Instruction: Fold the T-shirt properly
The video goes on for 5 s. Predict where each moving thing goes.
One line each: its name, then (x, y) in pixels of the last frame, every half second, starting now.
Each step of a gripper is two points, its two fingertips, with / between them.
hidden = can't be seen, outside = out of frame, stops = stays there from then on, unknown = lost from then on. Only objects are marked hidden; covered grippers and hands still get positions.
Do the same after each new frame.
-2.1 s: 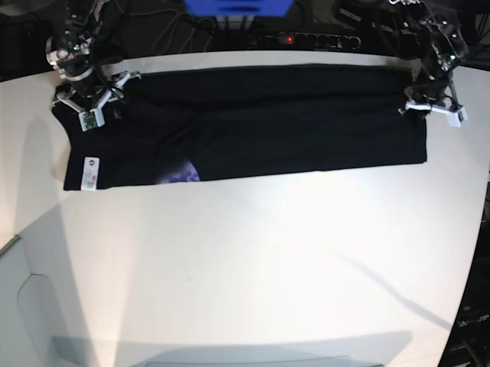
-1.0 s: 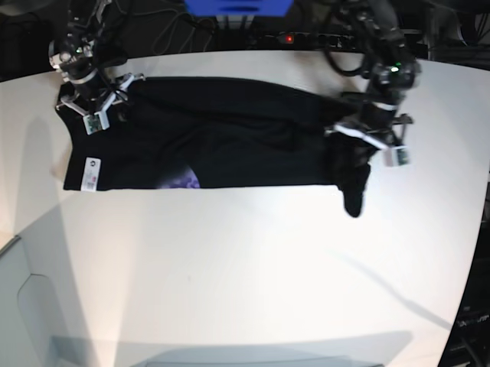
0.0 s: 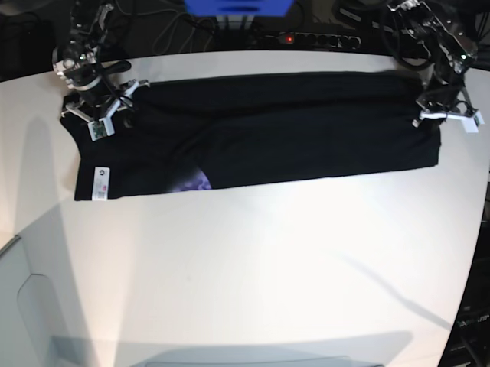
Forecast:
black T-shirt: (249, 132) (222, 135) (208, 138) (204, 139) (200, 140) (195, 141) stops
robot's left gripper: (429, 128)/(427, 130) (372, 145)/(369, 146) (281, 153)/(277, 153) (234, 148)/(230, 147) (221, 147)/(215, 145) (264, 164)/(238, 159) (212, 135)/(195, 126) (236, 158)/(218, 150) (227, 134)/(211, 125) (194, 152)/(178, 140) (337, 156)/(319, 154)
robot's right gripper: (133, 122)/(116, 127) (133, 122)/(116, 127) (133, 125)/(116, 130) (133, 125)/(116, 131) (133, 127)/(116, 133) (133, 128)/(116, 133) (132, 131)/(115, 136) (132, 131)/(115, 137) (131, 134)/(114, 139) (110, 149)/(92, 154) (88, 164)/(65, 166)

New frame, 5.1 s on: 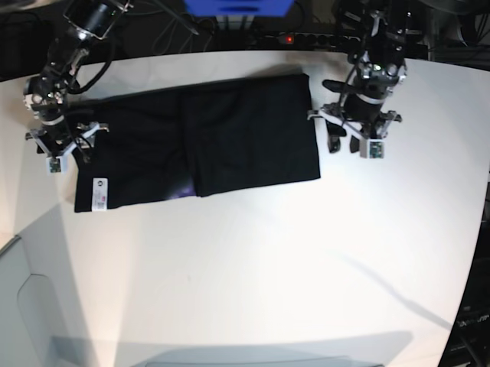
black T-shirt: (195, 142) (196, 143) (192, 147) (201, 148) (213, 148) (226, 148) (242, 150) (247, 148) (251, 147) (266, 145) (269, 144)
robot's left gripper: (348, 152)/(330, 151) (344, 145)/(328, 146) (332, 174)/(316, 177) (330, 189)/(314, 192) (328, 170)/(312, 173) (327, 170)/(311, 173) (327, 170)/(311, 173) (331, 171)/(314, 173) (376, 155)/(360, 159) (348, 149)/(332, 151) (350, 147)/(334, 149)
robot's right gripper: (90, 160)/(68, 162) (92, 160)/(71, 161) (87, 158)/(83, 159) (73, 165)/(69, 165) (137, 160)/(133, 162) (228, 156)/(224, 158) (278, 155)/(275, 159) (288, 151)/(285, 154) (290, 153)/(288, 157) (312, 142)/(310, 146) (326, 138)/(324, 142)

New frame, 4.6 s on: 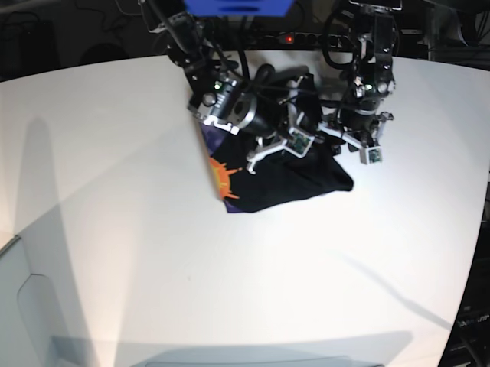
robot's left gripper: (348, 149)/(333, 151) (352, 148)/(336, 150) (379, 147)/(363, 151) (408, 126)/(393, 131) (419, 126)/(405, 132) (436, 123)/(422, 130) (440, 126)/(426, 133) (441, 130)/(427, 137) (400, 148)/(383, 157) (352, 167)/(332, 175) (327, 167)/(316, 171)
robot's right gripper: (317, 140)/(315, 144) (327, 138)/(325, 142) (331, 132)/(321, 149) (294, 162)/(280, 180) (285, 137)/(267, 161) (294, 133)/(293, 136) (302, 113)/(300, 115) (316, 68)/(309, 90) (267, 125)/(254, 145) (253, 132)/(238, 151) (250, 130)/(235, 150)

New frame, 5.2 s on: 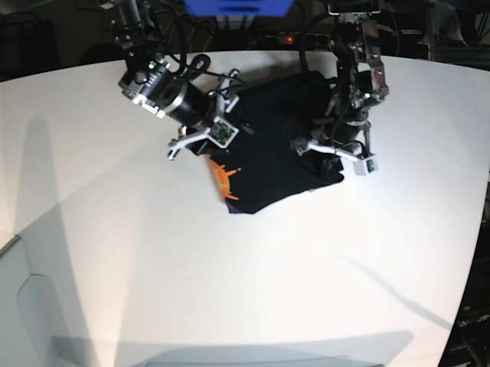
black T-shirt: (273, 141) (279, 136) (290, 131) (296, 128) (296, 128) (292, 133) (276, 145) (264, 152) (261, 152) (250, 154) (239, 156)
robot's left gripper: (322, 169)/(321, 170) (329, 153)/(328, 153) (343, 138)/(342, 138) (351, 126)/(337, 134) (350, 110)/(331, 123) (343, 115)/(333, 122) (323, 150)/(321, 151) (316, 167)/(309, 169) (331, 148)/(313, 153) (320, 155)/(304, 161) (282, 177)/(276, 176)
robot's right gripper: (249, 130)/(235, 150) (249, 131)/(234, 151) (250, 131)/(235, 151) (251, 135)/(236, 155) (251, 136)/(237, 155) (251, 135)/(236, 155) (238, 145)/(222, 163) (221, 160)/(204, 177) (226, 160)/(209, 178) (225, 160)/(207, 178) (197, 174)/(178, 189)

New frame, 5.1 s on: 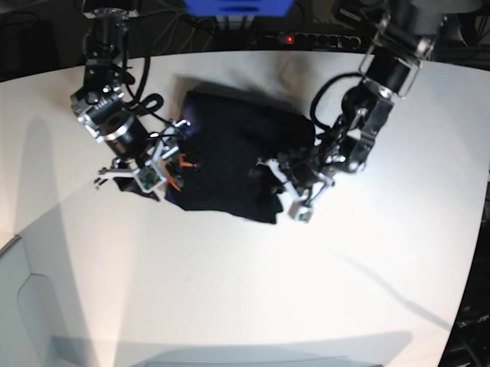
black T-shirt: (237, 157) (208, 157) (180, 158) (168, 159) stops
robot's left gripper: (275, 183)/(270, 182) (224, 218)/(220, 214) (169, 198)/(169, 192) (158, 218)/(155, 195) (285, 311)/(262, 300) (411, 211)/(390, 211) (420, 199)/(398, 200) (418, 184)/(396, 184) (427, 165)/(406, 166) (440, 155)/(419, 156) (417, 108)/(405, 108)
robot's right gripper: (183, 181)/(163, 195) (140, 189)/(119, 200) (102, 185)/(80, 190) (98, 182)/(77, 187) (107, 173)/(105, 174) (132, 141)/(131, 141) (130, 145)/(129, 145) (192, 131)/(191, 131) (194, 123)/(193, 123) (131, 140)/(130, 140) (102, 124)/(100, 124)

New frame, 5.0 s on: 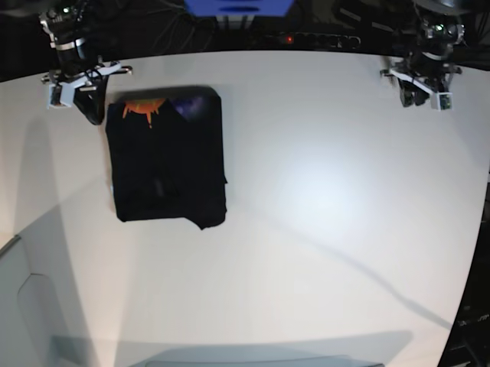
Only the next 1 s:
robot's left gripper: (417, 108)/(405, 108) (375, 16)/(375, 16) outside
robot's right gripper: (102, 124)/(100, 124) (109, 25)/(108, 25) (139, 3)/(138, 3)

